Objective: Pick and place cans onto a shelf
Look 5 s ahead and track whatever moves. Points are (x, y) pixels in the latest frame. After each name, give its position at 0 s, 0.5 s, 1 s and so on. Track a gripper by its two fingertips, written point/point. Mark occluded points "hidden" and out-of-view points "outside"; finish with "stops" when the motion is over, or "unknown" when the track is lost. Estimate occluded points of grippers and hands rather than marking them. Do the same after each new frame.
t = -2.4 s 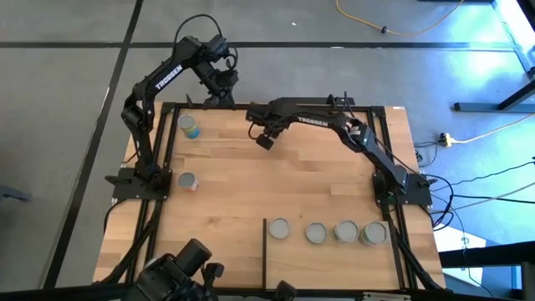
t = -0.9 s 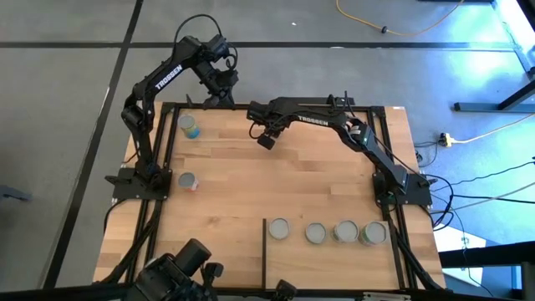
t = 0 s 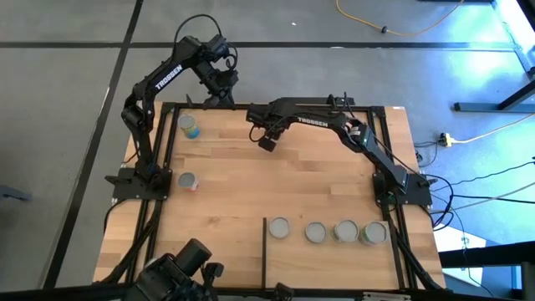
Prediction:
robot's right gripper: (274, 133)/(276, 129) (275, 133)/(277, 129) (274, 134)/(276, 130) (273, 133)/(275, 129) (273, 133)/(275, 129) (274, 140)/(275, 136) (274, 146)/(275, 143) (277, 147)/(277, 147) (284, 137)/(284, 137) (286, 136)/(286, 135) (287, 137)/(288, 134)

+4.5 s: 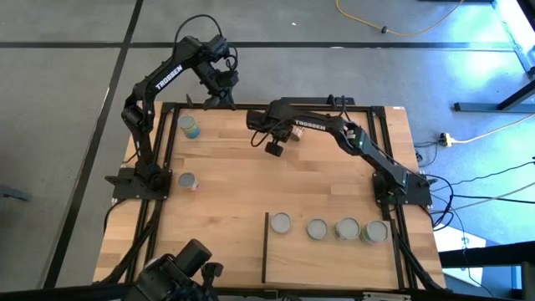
orange-labelled can: (295, 131) (302, 134) (308, 136) hidden hidden hidden hidden hidden hidden hidden hidden
robot's right gripper: (286, 136)/(286, 135) (287, 137)/(288, 134) (288, 140)/(290, 135) (314, 133)/(318, 129) (313, 147)/(317, 143) (314, 147)/(317, 143) (306, 143)/(309, 139) (306, 143)/(309, 140) (306, 139)/(307, 139) (308, 139)/(308, 139) (300, 140)/(301, 138)

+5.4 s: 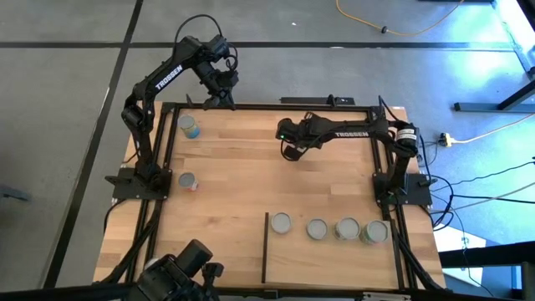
orange-labelled can: hidden hidden hidden (300, 132) (300, 132) (299, 132) (299, 132) (298, 131) (295, 131) (290, 129) (285, 128)

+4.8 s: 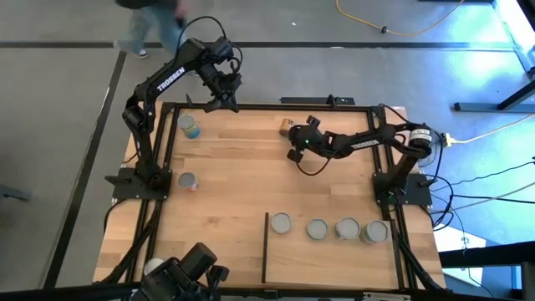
orange-labelled can: (288, 129) (282, 126) (275, 123) (273, 122) (273, 122) (274, 121) (276, 120) (277, 120) (275, 120) stops
robot's right gripper: (291, 135)/(293, 130) (284, 134)/(287, 129) (280, 122)/(283, 118) (280, 121)/(283, 117) (277, 125)/(279, 121) (278, 124)/(280, 119) (280, 123)/(283, 118) (281, 122)/(283, 118) (282, 120)/(285, 115) (280, 121)/(280, 120) (280, 121)/(280, 121)

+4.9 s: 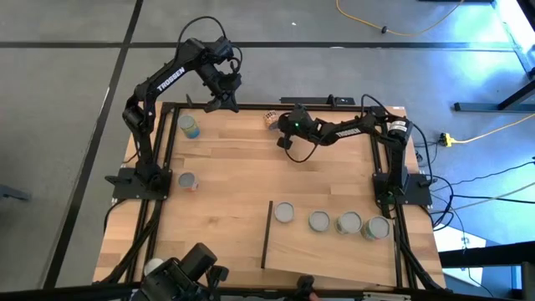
orange-labelled can: (273, 121) (271, 125) (269, 129) (270, 130) (281, 134) (284, 154) (288, 187) (297, 218) (304, 234) (304, 241) (300, 250)
robot's right gripper: (280, 121)/(280, 120) (276, 124)/(276, 124) (273, 130)/(273, 130) (280, 129)/(280, 129) (291, 126)/(291, 126) (293, 148)/(293, 148) (297, 181)/(297, 181) (309, 214)/(309, 214) (314, 224)/(314, 224) (312, 235)/(312, 235) (305, 242)/(305, 242)

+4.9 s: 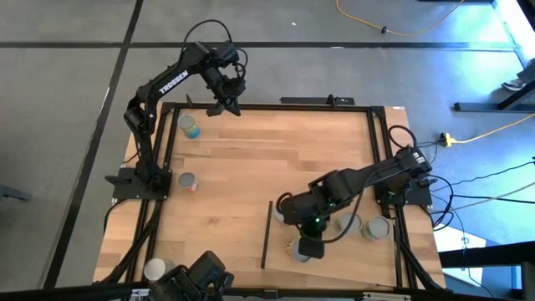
robot's left gripper: (240, 116)/(240, 116) (240, 116)/(240, 116) (240, 116)/(240, 116) (240, 116)/(240, 116) (240, 116)/(240, 116) (243, 120)/(243, 120) (250, 146)/(250, 146) (279, 184)/(279, 184) (283, 225)/(283, 225) (297, 247)/(297, 247) (298, 243)/(298, 243)
robot's right gripper: (305, 242)/(305, 242) (304, 242)/(304, 241) (303, 241)/(303, 240) (303, 241)/(303, 239) (293, 229)/(293, 228) (294, 170)/(294, 170) (330, 133)/(331, 133) (356, 142)/(356, 142) (345, 156)/(345, 156) (345, 164)/(345, 163) (345, 164)/(345, 163)

